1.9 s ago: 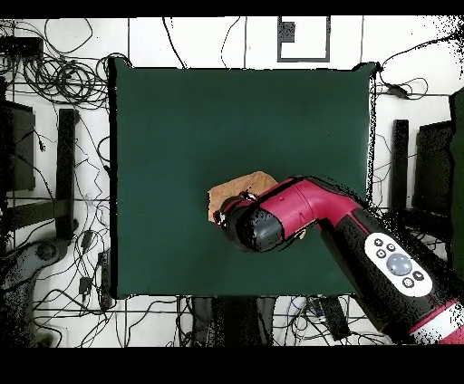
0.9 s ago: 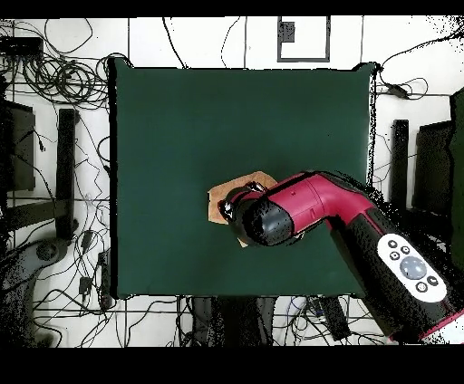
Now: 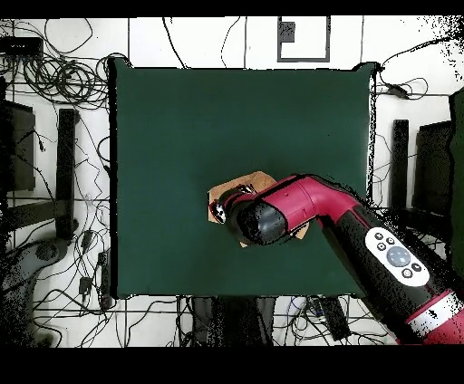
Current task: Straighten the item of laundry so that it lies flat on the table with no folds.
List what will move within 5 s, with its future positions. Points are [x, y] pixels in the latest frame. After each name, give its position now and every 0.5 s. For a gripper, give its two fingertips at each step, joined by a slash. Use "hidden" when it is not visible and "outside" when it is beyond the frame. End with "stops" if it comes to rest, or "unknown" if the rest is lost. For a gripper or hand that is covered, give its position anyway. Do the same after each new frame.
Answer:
robot gripper: [222, 209]/[236, 203] [221, 209]/[235, 203] [223, 212]/[237, 206] [225, 219]/[238, 213] [224, 225]/[237, 219] [221, 228]/[235, 222] [221, 229]/[235, 222] [221, 229]/[235, 221] [222, 229]/[236, 221] [226, 227]/[235, 222] [229, 224]/[233, 222]

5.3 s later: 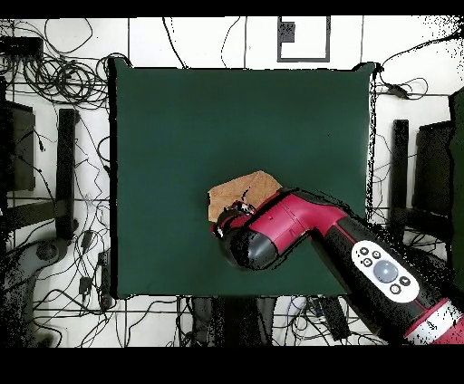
robot gripper: [230, 224]/[233, 222] [232, 222]/[234, 219] [234, 217]/[237, 215] [236, 211]/[239, 209] [238, 205]/[241, 203] [240, 200]/[243, 198] [243, 194]/[246, 192] [246, 187]/[249, 185] [248, 181]/[251, 180] [249, 178]/[252, 177] [251, 170]/[254, 170]

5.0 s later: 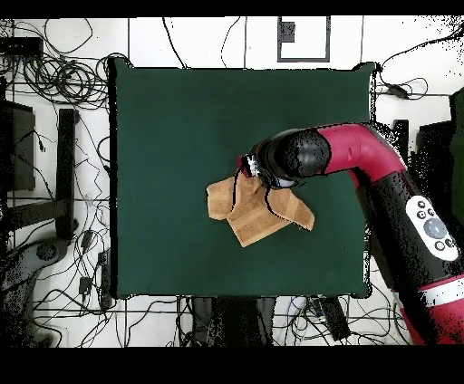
tan towel: [259, 203] [259, 201] [260, 199] [260, 198] [262, 196] [265, 193] [265, 192] [265, 191] stops
robot gripper: [251, 170]/[254, 170] [253, 163]/[256, 162] [259, 158]/[262, 157] [262, 156]/[265, 155] [266, 151]/[269, 150] [266, 146]/[269, 146] [266, 146]/[269, 145] [267, 144]/[270, 143] [269, 139]/[272, 138] [262, 137]/[265, 136] [262, 134]/[265, 133]

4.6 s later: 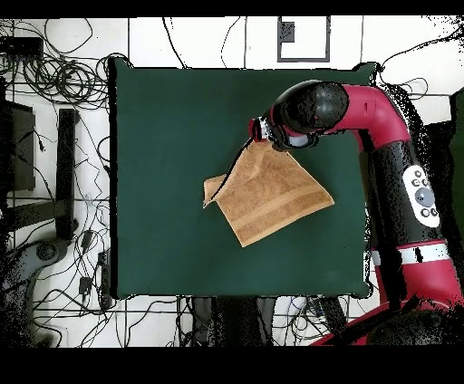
tan towel: [263, 189] [263, 188] [264, 185] [264, 183] [263, 181] [261, 177] [261, 177] stops
robot gripper: [260, 136]/[262, 135] [263, 133]/[266, 132] [267, 130]/[270, 129] [271, 127]/[274, 126] [273, 124]/[276, 124] [273, 121]/[276, 121] [272, 120]/[275, 119] [267, 120]/[277, 118] [262, 119]/[280, 116] [262, 119]/[279, 116] [261, 123]/[279, 120]

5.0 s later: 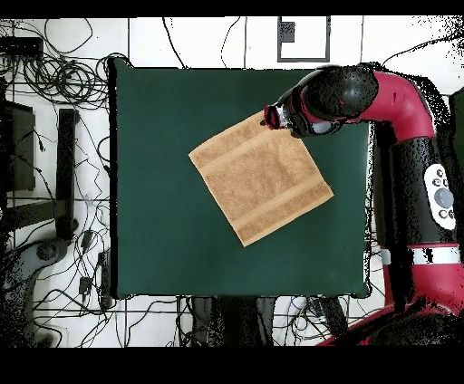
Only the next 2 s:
robot gripper: [261, 124]/[278, 121] [252, 133]/[270, 130] [240, 138]/[257, 135] [236, 151]/[253, 146] [233, 159]/[250, 154]

